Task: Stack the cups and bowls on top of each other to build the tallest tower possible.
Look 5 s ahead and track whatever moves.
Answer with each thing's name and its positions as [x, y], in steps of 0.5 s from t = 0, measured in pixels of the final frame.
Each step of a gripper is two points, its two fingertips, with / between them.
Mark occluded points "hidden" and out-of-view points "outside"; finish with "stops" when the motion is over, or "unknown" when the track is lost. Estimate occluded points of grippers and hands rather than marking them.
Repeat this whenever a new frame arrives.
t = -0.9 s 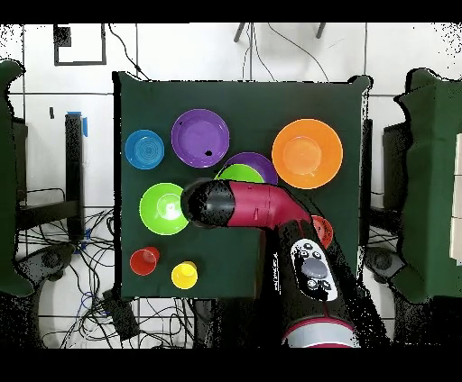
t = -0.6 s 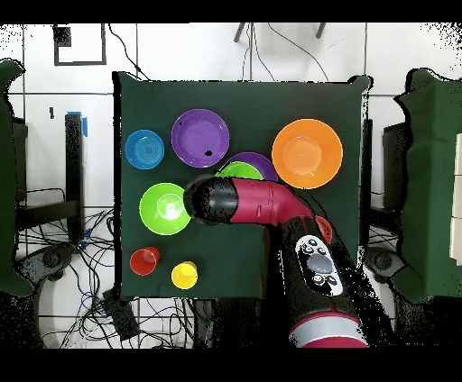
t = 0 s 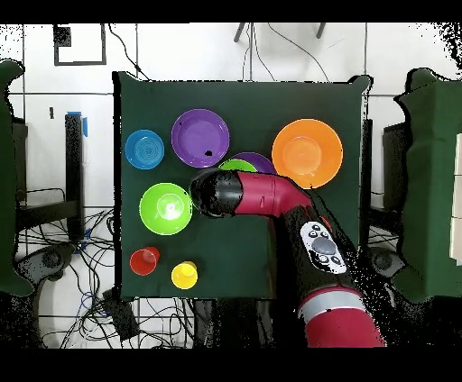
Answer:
green bowl: [236, 187] [235, 186] [240, 180] [242, 176] [244, 176] [247, 175] [248, 177] stops
gripper: [212, 187]/[212, 187] [214, 184]/[214, 184] [218, 178]/[218, 178] [220, 176]/[220, 176] [222, 177]/[222, 177] [225, 175]/[225, 175] [225, 177]/[230, 176] [224, 181]/[238, 177] [226, 181]/[239, 178] [226, 182]/[239, 178] [222, 186]/[236, 183]

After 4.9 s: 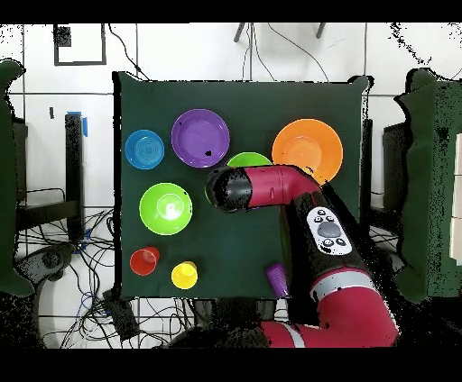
gripper: [224, 184]/[237, 181] [220, 186]/[235, 183] [212, 185]/[227, 182] [200, 187]/[215, 183] [188, 191]/[202, 187] [184, 183]/[198, 179] [185, 178]/[198, 174] [185, 173]/[198, 169] [176, 166]/[190, 162] [167, 166]/[180, 163] [168, 163]/[181, 160]

